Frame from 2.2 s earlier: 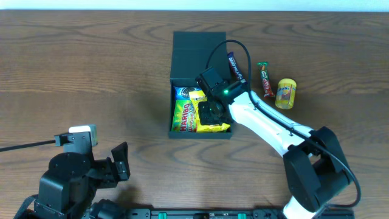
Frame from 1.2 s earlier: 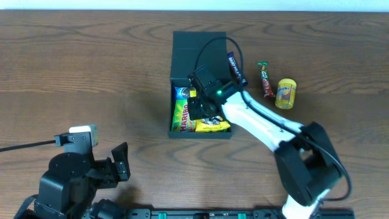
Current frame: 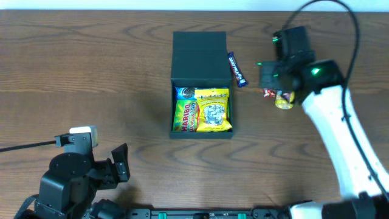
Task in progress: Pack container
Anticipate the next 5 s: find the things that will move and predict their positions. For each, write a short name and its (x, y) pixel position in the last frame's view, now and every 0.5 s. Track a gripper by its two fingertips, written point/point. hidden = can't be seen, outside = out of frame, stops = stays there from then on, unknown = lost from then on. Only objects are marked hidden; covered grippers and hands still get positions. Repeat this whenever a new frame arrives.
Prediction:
yellow Mentos bottle: (286, 94) (286, 94) (286, 94) (286, 95) (286, 96) (285, 97) (284, 97) (281, 86) (261, 78) (204, 95) (189, 105)
robot's right gripper: (275, 76)/(276, 76) (281, 91)/(298, 97) (278, 97)/(294, 102) (281, 98)/(293, 103) (282, 95)/(294, 99) (278, 92)/(298, 98) (275, 101)/(291, 105) (276, 104)/(291, 108) (247, 82)/(263, 84) (192, 104)/(207, 101) (185, 120)/(200, 118)

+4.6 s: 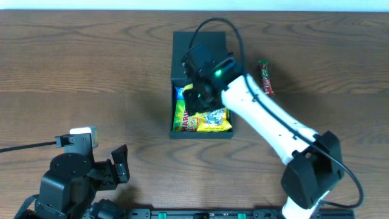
yellow Mentos bottle: (194, 99) (187, 106) (181, 112) (181, 117) stops
robot's right gripper: (187, 111)/(202, 108) (184, 119)/(199, 118) (173, 120)/(188, 120) (168, 121)/(192, 121) (206, 76)/(233, 76) (259, 65)/(283, 68) (258, 81)/(278, 83) (259, 84)/(277, 85) (258, 87)/(272, 88) (262, 89)/(268, 89) (268, 76)/(272, 76)

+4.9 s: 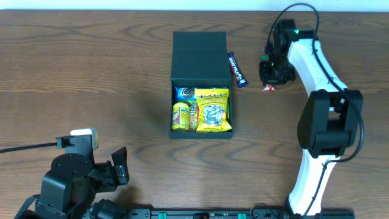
red and green KitKat bar: (267, 74) (228, 72) (203, 82) (201, 98) stops
robot's right gripper: (267, 82)/(271, 82) (240, 71)/(242, 69) (212, 90)/(214, 85) (209, 86)/(209, 81) (232, 63)/(239, 56) (251, 58)/(259, 54) (240, 72)/(249, 68) (233, 79)/(241, 75) (234, 82)/(242, 78) (237, 82)/(242, 79) (238, 83)/(242, 81)

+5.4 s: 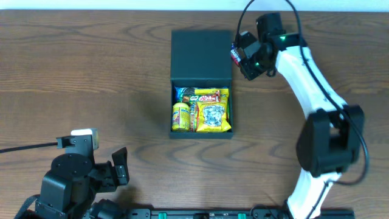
dark green hinged box: (201, 85) (193, 87) (190, 88) stops
red and green KitKat bar: (201, 98) (195, 98) (193, 99) stops
blue Dairy Milk bar: (239, 60) (236, 55) (223, 68) (207, 89) (207, 89) (207, 89) (207, 89) (206, 90) (195, 95) (182, 97) (183, 94)
robot's right gripper: (243, 69)/(247, 67) (236, 65)/(239, 62) (230, 69)/(233, 66) (206, 83)/(209, 70) (204, 83)/(211, 71) (207, 91)/(214, 77) (208, 90)/(211, 86) (209, 90)/(210, 88) (200, 97)/(201, 94) (183, 87)/(183, 85) (185, 82)/(185, 65)

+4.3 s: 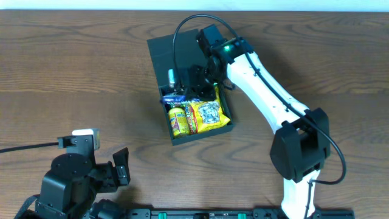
dark green hinged box: (190, 88) (190, 88) (190, 88) (190, 88) (190, 88) (193, 87) (196, 86) (199, 86) (202, 85) stops
yellow Mentos bottle: (178, 122) (178, 122) (178, 122) (178, 122) (178, 122) (178, 120) (178, 117) (180, 116) stops
red and green KitKat bar: (192, 99) (192, 99) (192, 99) (191, 99) (191, 99) (194, 98) (196, 97) (199, 96) stops
blue Dairy Milk bar: (181, 99) (183, 95) (184, 91) (185, 90) (185, 90) (188, 89) (191, 87) (194, 86) (196, 86) stops
robot's left gripper: (89, 153)/(126, 151) (89, 152)/(126, 151) (89, 153)/(126, 151) (90, 155)/(127, 153) (91, 155)/(128, 154) (91, 155)/(128, 154) (91, 155)/(128, 154) (91, 155)/(128, 154) (91, 155)/(128, 154) (91, 155)/(128, 153) (108, 140)/(125, 140)
robot's right gripper: (184, 97)/(184, 95) (184, 87)/(182, 73) (200, 75)/(206, 64) (225, 84)/(234, 78) (219, 90)/(228, 86) (224, 94)/(224, 94) (228, 98)/(228, 98) (231, 99)/(231, 99) (233, 98)/(233, 98) (231, 100)/(238, 100) (251, 71)/(251, 71)

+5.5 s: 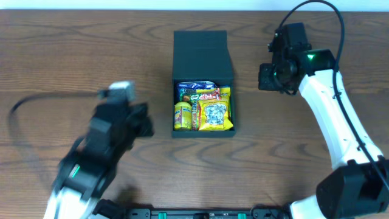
dark green hinged box: (203, 85) (203, 85) (203, 85) (203, 87) (204, 96) (204, 105) (204, 110) stops
robot's left gripper: (146, 104)/(147, 104) (160, 72)/(160, 72) (167, 75)/(167, 74) (177, 69)/(177, 68) (177, 65)/(178, 65) (176, 59)/(177, 59) (170, 70)/(171, 70) (140, 140)/(141, 140) (128, 178)/(137, 181) (116, 177)/(146, 183) (112, 175)/(142, 180)
robot's right gripper: (267, 82)/(267, 82) (253, 77)/(253, 77) (235, 75)/(235, 75) (230, 73)/(230, 73) (228, 66)/(228, 66) (232, 59)/(232, 59) (244, 73)/(244, 73) (263, 130)/(263, 130) (260, 179)/(273, 170) (253, 185)/(278, 171) (253, 185)/(278, 172)

